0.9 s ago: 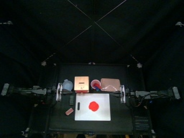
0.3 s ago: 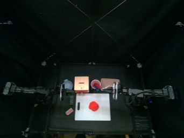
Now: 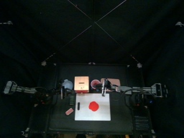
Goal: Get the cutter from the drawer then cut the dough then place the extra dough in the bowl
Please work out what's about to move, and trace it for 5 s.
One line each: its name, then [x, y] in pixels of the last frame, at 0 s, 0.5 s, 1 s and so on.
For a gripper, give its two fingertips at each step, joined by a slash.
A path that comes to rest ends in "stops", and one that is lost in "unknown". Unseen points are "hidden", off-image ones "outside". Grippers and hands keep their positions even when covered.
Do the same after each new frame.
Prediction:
left gripper: [75, 92]/[75, 91] [76, 94]/[76, 93] [78, 94]/[78, 92] [80, 94]/[80, 92] [81, 94]/[81, 92] [82, 95]/[82, 92] stops
right gripper: [93, 86]/[93, 86] [84, 85]/[84, 84] [80, 81]/[81, 80] stops

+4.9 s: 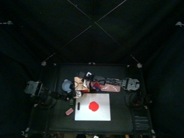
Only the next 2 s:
wooden drawer with red front: [82, 87] [81, 88] [81, 91] [81, 94] [81, 96]
left gripper: [83, 94]/[83, 92] [82, 94]/[82, 93] [82, 97]/[82, 96] [82, 100]/[82, 99] [83, 102]/[82, 101]

